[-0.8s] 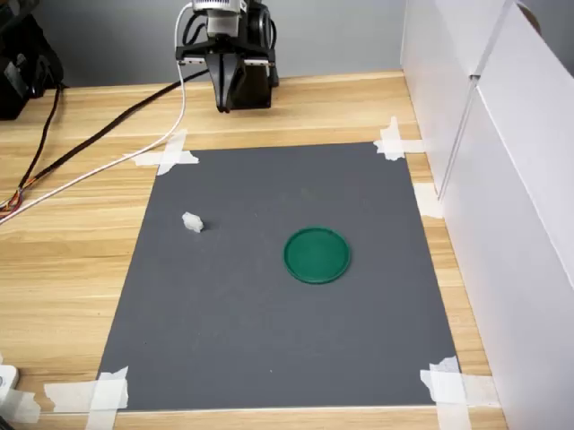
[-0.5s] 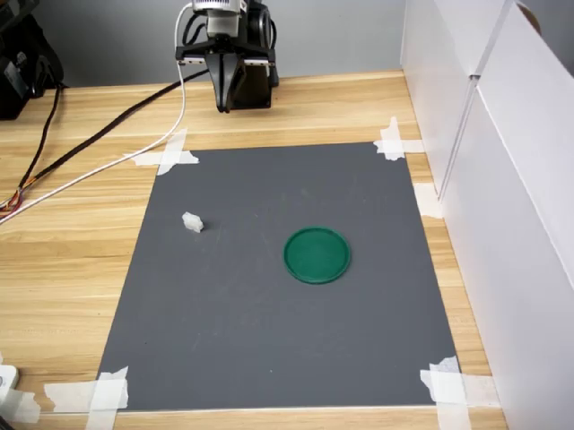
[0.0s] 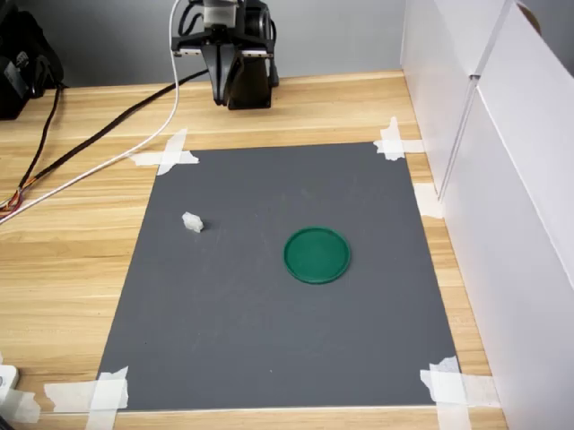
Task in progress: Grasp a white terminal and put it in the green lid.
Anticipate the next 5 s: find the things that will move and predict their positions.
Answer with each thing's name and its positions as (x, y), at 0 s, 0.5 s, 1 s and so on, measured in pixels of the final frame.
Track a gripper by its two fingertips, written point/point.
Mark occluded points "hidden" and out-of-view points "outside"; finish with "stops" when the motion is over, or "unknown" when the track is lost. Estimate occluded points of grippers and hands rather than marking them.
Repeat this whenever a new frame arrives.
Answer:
white terminal: (193, 222) (193, 222) (193, 222) (193, 222) (193, 222) (193, 222) (193, 222) (193, 222) (193, 222) (193, 222) (202, 207)
gripper: (222, 107)/(222, 107) (204, 99)/(204, 99) (204, 149)/(204, 149) (208, 149)/(208, 149) (179, 164)/(141, 188) (211, 159)/(168, 189) (213, 184)/(175, 217) (209, 197)/(174, 229) (207, 206)/(174, 237) (207, 210)/(179, 239) (199, 217)/(192, 223)

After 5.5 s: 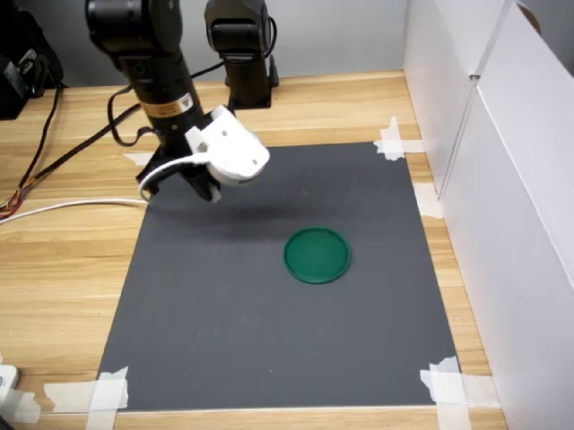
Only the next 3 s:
white terminal: (212, 193) (299, 191) (301, 211) (304, 232) (306, 245) stops
gripper: (216, 187)/(210, 193) (295, 187)/(291, 193) (312, 231)/(308, 237) (314, 231)/(301, 255) (331, 219)/(300, 249) (248, 136)/(248, 136) (223, 54)/(222, 54)

